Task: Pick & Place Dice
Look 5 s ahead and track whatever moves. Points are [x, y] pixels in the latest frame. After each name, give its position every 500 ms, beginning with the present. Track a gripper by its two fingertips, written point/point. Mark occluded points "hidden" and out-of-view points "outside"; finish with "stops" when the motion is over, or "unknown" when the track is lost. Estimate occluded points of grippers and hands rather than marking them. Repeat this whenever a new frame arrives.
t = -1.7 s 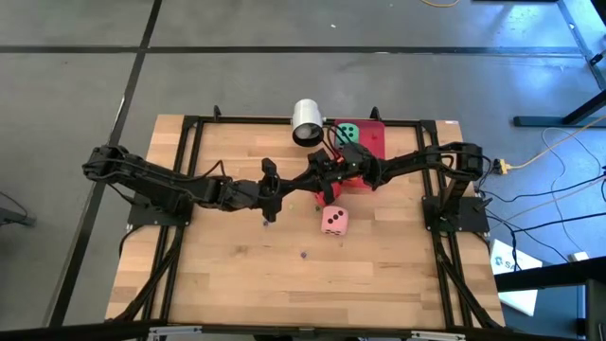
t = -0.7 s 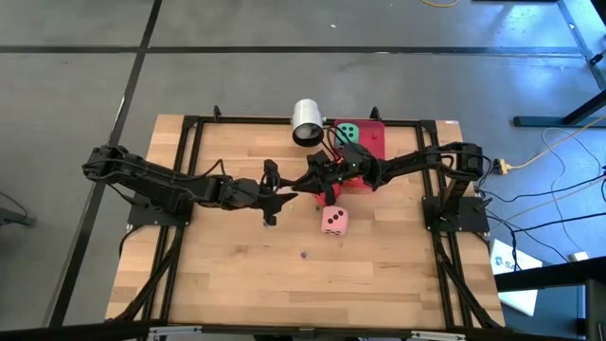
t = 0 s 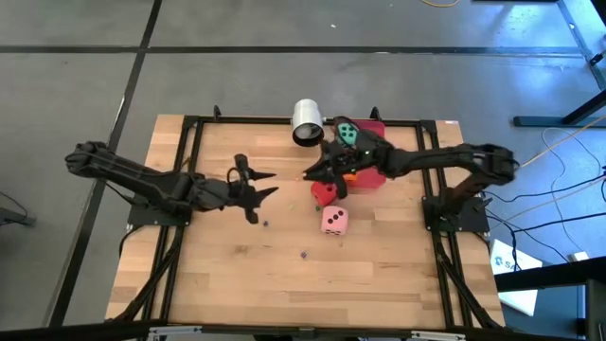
small cream die: [303, 174] [326, 163] [349, 152] [360, 148] [371, 144] [376, 137] [376, 130] hidden hidden hidden hidden
robot's left gripper: [276, 175]/[278, 187] [262, 168]/[264, 179] [264, 177]/[266, 189] [264, 176]/[265, 187] [259, 175]/[259, 186] stops
robot's right gripper: [303, 176]/[302, 174] [333, 158]/[334, 155] [348, 155]/[349, 152] [360, 160]/[361, 157] [373, 149]/[375, 146] [376, 139]/[377, 136] [371, 126]/[372, 124] [367, 122]/[369, 120] [369, 124]/[371, 122] [369, 131]/[370, 129] [371, 132]/[372, 129]

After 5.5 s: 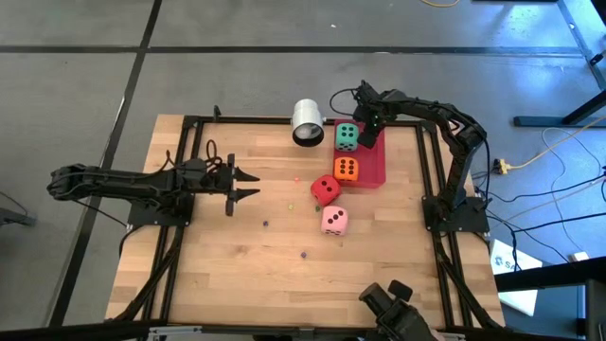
robot's left gripper: [260, 179]/[260, 189] [260, 179]/[260, 189] [260, 179]/[260, 189] [260, 179]/[260, 189] [260, 179]/[260, 189] [260, 179]/[260, 189] [260, 179]/[260, 189] [260, 181]/[260, 190] [262, 187]/[261, 196] [273, 192]/[273, 201] [283, 194]/[282, 203]
robot's right gripper: [370, 132]/[372, 129] [371, 132]/[373, 128] [371, 133]/[372, 130] [371, 135]/[373, 132] [370, 136]/[373, 130] [376, 129]/[380, 123] [367, 111]/[372, 105] [383, 156]/[383, 149] [382, 196]/[379, 188] [376, 205]/[373, 196] [367, 200]/[367, 192]

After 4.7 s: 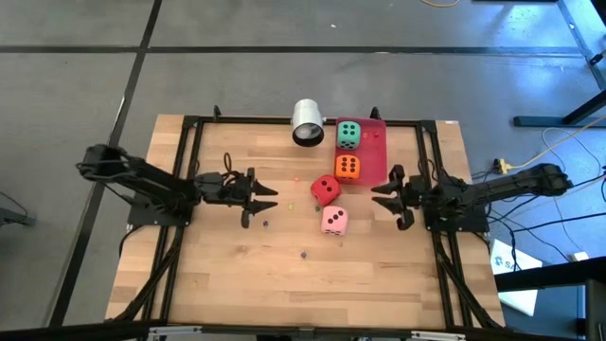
robot's left gripper: [278, 193]/[278, 202] [287, 192]/[287, 201] [296, 191]/[296, 199] [296, 199]/[296, 207] [296, 209]/[294, 218] [295, 220]/[293, 229] [293, 226]/[291, 235] [291, 228]/[289, 237] stops
robot's right gripper: [372, 198]/[371, 190] [367, 199]/[367, 191] [349, 203]/[349, 194] [343, 218]/[341, 207] [336, 231]/[332, 209] [331, 239]/[333, 218] [333, 234]/[336, 215] [333, 231]/[336, 212] [333, 230]/[337, 214] stops

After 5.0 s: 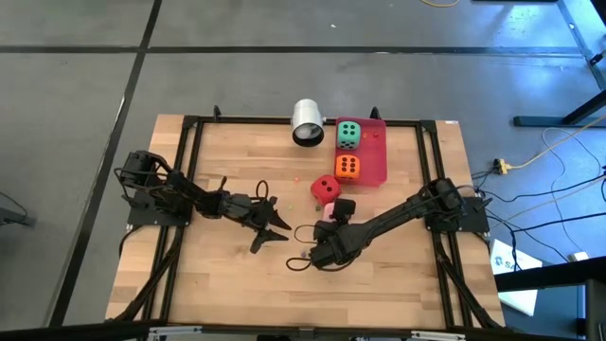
large pink die: [335, 216] [340, 212] [344, 199] [357, 185] [368, 179] [365, 194] [340, 217] [332, 217] [351, 194] [361, 181] [359, 170]
robot's left gripper: [291, 232]/[288, 240] [291, 232]/[288, 240] [290, 232]/[287, 241] [289, 236]/[285, 244] [288, 237]/[283, 246] [287, 237]/[282, 246] [288, 237]/[282, 246] [287, 238]/[282, 247] [287, 238]/[282, 247] [289, 232]/[285, 241] [293, 218]/[289, 227]
robot's right gripper: [336, 226]/[338, 214] [341, 222]/[342, 210] [343, 211]/[347, 198] [359, 195]/[366, 181] [370, 191]/[379, 176] [372, 204]/[380, 187] [348, 229]/[348, 210] [337, 225]/[335, 207] [362, 202]/[361, 186] [369, 190]/[370, 176] [366, 176]/[367, 164]

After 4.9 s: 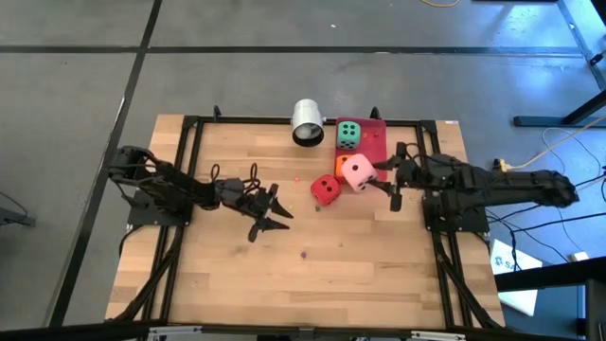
large pink die: [359, 172] [361, 158] [366, 145] [371, 146] [374, 148] hidden hidden hidden hidden hidden hidden
robot's left gripper: [293, 219]/[289, 228] [293, 211]/[289, 220] [292, 196]/[289, 204] [290, 188]/[286, 196] stops
robot's right gripper: [365, 180]/[367, 167] [362, 165]/[366, 154] [367, 150]/[373, 140] [370, 150]/[374, 140] [374, 154]/[378, 143] [373, 158]/[375, 148] [369, 159]/[371, 148] [369, 157]/[371, 146] [370, 156]/[373, 143] [368, 159]/[371, 145] [368, 161]/[370, 146]

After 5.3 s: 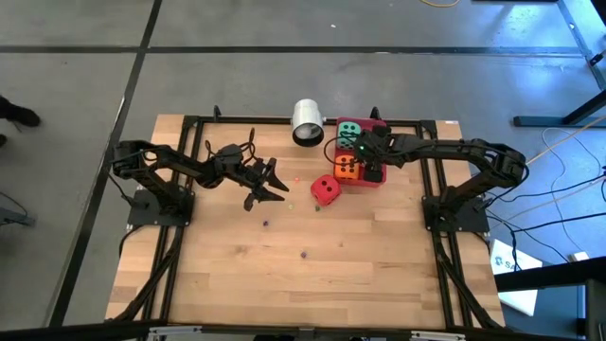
large red die: [326, 189] [326, 189] [326, 189] [326, 189] [326, 189] [326, 189] [326, 189] [328, 193] [333, 200] stops
robot's left gripper: [288, 190]/[284, 198] [288, 190]/[284, 198] [287, 190]/[282, 198] [283, 188]/[278, 195] [287, 188]/[283, 196] [299, 191]/[298, 200] [302, 173]/[303, 179] [314, 175]/[314, 180] [320, 195]/[320, 200] [322, 199]/[321, 205] [307, 208]/[305, 214]
robot's right gripper: [368, 162]/[371, 144] [366, 159]/[370, 140] [352, 157]/[358, 137] [331, 178]/[338, 158] [333, 218]/[335, 198] [328, 230]/[332, 212] [333, 244]/[334, 224] [336, 234]/[340, 215] [346, 223]/[352, 204] [348, 216]/[353, 195] [345, 214]/[345, 193]

